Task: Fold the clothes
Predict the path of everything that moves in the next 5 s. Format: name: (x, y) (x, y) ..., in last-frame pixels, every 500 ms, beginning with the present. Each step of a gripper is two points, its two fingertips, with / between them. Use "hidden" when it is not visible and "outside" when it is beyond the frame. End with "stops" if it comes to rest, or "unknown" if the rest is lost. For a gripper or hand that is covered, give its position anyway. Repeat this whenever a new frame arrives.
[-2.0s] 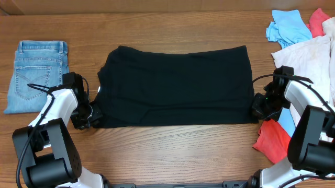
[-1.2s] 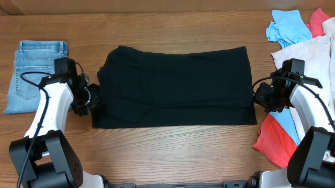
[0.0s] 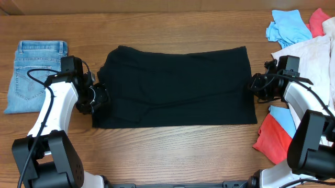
robot's left gripper: (97, 107)/(111, 99) (99, 112)/(113, 104) (110, 109)/(112, 108) (112, 84)/(113, 84) (109, 80)/(116, 75) (94, 47)/(105, 42) (104, 49)/(115, 43) (111, 56)/(121, 49) stops
robot's right gripper: (245, 86)/(250, 89) (243, 94)/(249, 97) (243, 95)/(249, 99) (243, 96)/(249, 99) (246, 89)/(254, 94) (252, 73)/(265, 79) (246, 48)/(263, 53) (237, 48)/(251, 51) (235, 48)/(248, 50) (243, 50)/(245, 50) (240, 50)/(247, 52)

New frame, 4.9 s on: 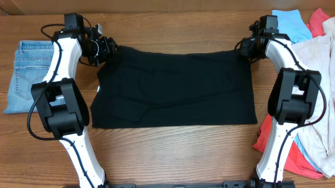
robot's left gripper: (110, 57)/(121, 50) (109, 57)/(120, 50) (109, 57)/(120, 50) (109, 59)/(120, 52) (107, 51)/(119, 44) (110, 46)/(121, 40) (120, 42)/(130, 36) (131, 47)/(132, 46) (117, 28)/(118, 28) (113, 48)/(113, 48) (113, 63)/(113, 63)
robot's right gripper: (244, 52)/(244, 52) (237, 48)/(247, 50) (239, 50)/(244, 51) (242, 52)/(242, 52) (245, 62)/(245, 62) (245, 65)/(245, 65) (245, 65)/(245, 65) (245, 65)/(245, 65) (246, 65)/(246, 65) (253, 49)/(253, 49) (258, 68)/(258, 68)

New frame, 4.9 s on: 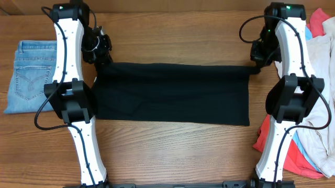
black shirt: (171, 93) (170, 97) (170, 99) stops
robot's left gripper: (112, 62)/(112, 62) (115, 80)/(115, 80) (113, 92)/(113, 92) (110, 93)/(110, 93) (110, 78)/(110, 78) (110, 71)/(110, 71) (108, 81)/(108, 81) (110, 98)/(113, 98) (105, 104)/(115, 102) (101, 103)/(109, 102) (98, 70)/(110, 66)
robot's right gripper: (259, 68)/(259, 68) (250, 85)/(250, 85) (250, 92)/(250, 92) (246, 95)/(249, 96) (246, 93)/(246, 93) (249, 81)/(250, 81) (249, 88)/(249, 88) (245, 99)/(249, 100) (243, 99)/(249, 100) stops

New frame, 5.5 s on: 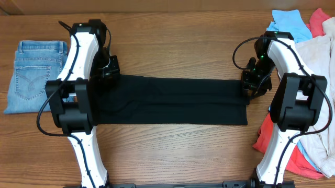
robot's left gripper: (108, 82)/(118, 79) (112, 85)/(121, 83) (108, 84)/(117, 82) (111, 88)/(115, 87) (114, 90)/(114, 90) (111, 88)/(111, 88) (106, 90)/(106, 90) (104, 89)/(107, 89) (104, 87)/(109, 86) (110, 90)/(112, 89) (111, 96)/(111, 96)

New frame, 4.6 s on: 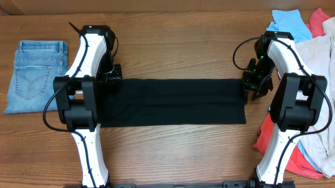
black shirt: (170, 102) (170, 102) (168, 103) (166, 103) (166, 103) (165, 103) (165, 103) (169, 101) (193, 97) (184, 97) (179, 97)
robot's left gripper: (111, 90)/(112, 90) (110, 98)/(110, 98) (105, 103)/(105, 103) (100, 107)/(101, 107) (94, 96)/(102, 95) (87, 82)/(104, 77) stops
robot's right gripper: (244, 98)/(252, 100) (244, 98)/(252, 100) (244, 99)/(253, 101) (245, 99)/(253, 100) (241, 98)/(249, 100) (241, 95)/(251, 99) (230, 104)/(238, 107) (233, 102)/(234, 103) (270, 83)/(270, 83) (222, 86)/(223, 86) (197, 93)/(200, 92)

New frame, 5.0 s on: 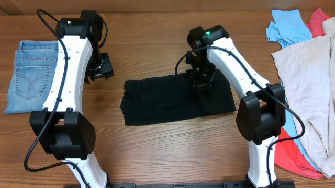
black shirt: (179, 97) (179, 97) (179, 97) (179, 97) (179, 97) (181, 97) (166, 98) (127, 89) (137, 92) (142, 93) (144, 94)
robot's left gripper: (90, 82)/(106, 78) (90, 82)/(106, 78) (89, 84)/(106, 79) (109, 93)/(127, 87) (119, 103)/(136, 99) (136, 104)/(140, 103) (122, 101)/(122, 101) (81, 74)/(81, 73) (136, 74)/(137, 74) (143, 83)/(144, 83) (147, 89)/(151, 89)
robot's right gripper: (197, 93)/(200, 92) (192, 91)/(200, 89) (194, 89)/(202, 87) (203, 85)/(214, 83) (224, 80)/(236, 80) (224, 81)/(236, 80) (224, 81)/(236, 81) (229, 80)/(241, 80) stops

